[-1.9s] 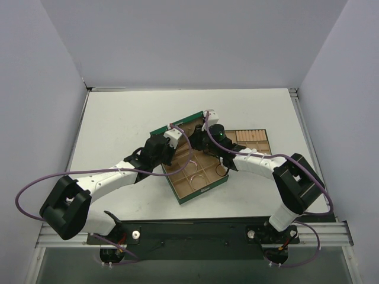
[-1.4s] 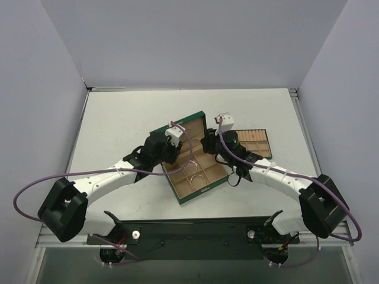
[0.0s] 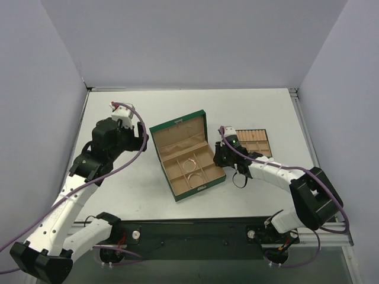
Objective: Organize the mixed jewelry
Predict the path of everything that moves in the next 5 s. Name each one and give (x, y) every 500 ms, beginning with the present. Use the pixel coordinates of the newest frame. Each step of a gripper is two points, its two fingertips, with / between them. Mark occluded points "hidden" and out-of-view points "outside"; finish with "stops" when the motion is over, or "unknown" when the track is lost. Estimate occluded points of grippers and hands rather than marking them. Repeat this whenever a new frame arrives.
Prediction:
robot's left gripper: (129, 132)/(148, 136) (123, 145)/(142, 148) (122, 146)/(141, 148) (122, 146)/(141, 148) (123, 147)/(142, 149) stops
robot's right gripper: (215, 159)/(217, 159) (213, 159)/(216, 159) (225, 143)/(238, 143) (266, 136)/(278, 140) (267, 144)/(274, 147) (267, 145)/(273, 147) (266, 145)/(271, 147) (265, 144)/(271, 146) (267, 145)/(270, 146) (266, 144)/(272, 146) (266, 143)/(273, 146)

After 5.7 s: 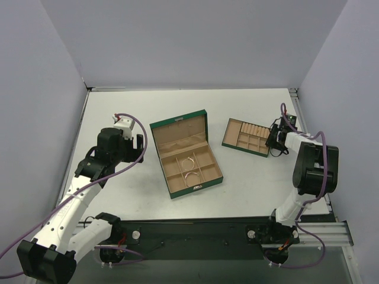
robot's right gripper: (268, 145)/(273, 147) (269, 145)/(271, 146) (270, 144)/(274, 146) (271, 145)/(273, 146) (268, 144)/(270, 145) (260, 145)/(270, 147) (226, 130)/(236, 131) (185, 142)/(194, 143) (183, 133)/(192, 135) (186, 134)/(193, 136) (188, 136)/(193, 138)

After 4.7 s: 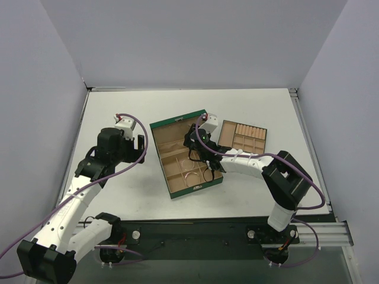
robot's right gripper: (186, 135)/(193, 137) (189, 137)/(193, 138) (190, 137)/(191, 137) (188, 135)/(194, 136) (185, 138)/(193, 140) (185, 135)/(193, 137) (188, 137)/(191, 139) (190, 138)/(192, 138) (192, 138)/(195, 139) (192, 128)/(200, 131) (250, 132)/(260, 138)

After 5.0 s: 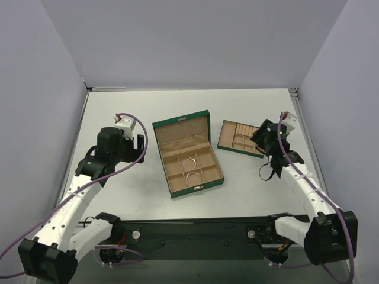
tan compartment tray with green rim: (242, 139) (242, 139) (242, 139) (242, 139) (242, 139) (242, 139) (244, 136) (247, 132) (254, 135) (257, 138) (249, 143)
robot's right gripper: (255, 133)/(264, 139) (263, 145)/(269, 150) (261, 148)/(267, 152) (263, 142)/(269, 146) (262, 145)/(268, 148) (262, 145)/(266, 147) (264, 146)/(267, 146) (269, 141)/(271, 142) (276, 146)/(279, 148) (281, 151)/(283, 153) (272, 153)/(275, 154)

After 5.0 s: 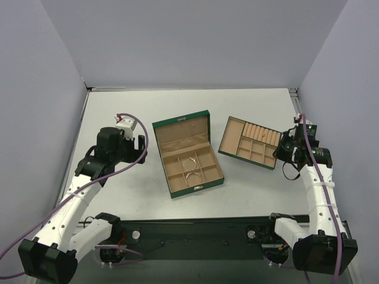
tan compartment tray with green rim: (250, 143) (223, 157) (210, 160) (198, 162) (192, 163) (193, 165) stops
robot's right gripper: (274, 154)/(276, 155) (248, 158)/(251, 158) (227, 158)/(229, 158) (216, 159)/(218, 158) (215, 158)/(217, 157) (215, 161)/(217, 161) (215, 161)/(217, 161) (216, 161)/(218, 160) (216, 163)/(218, 162) stops

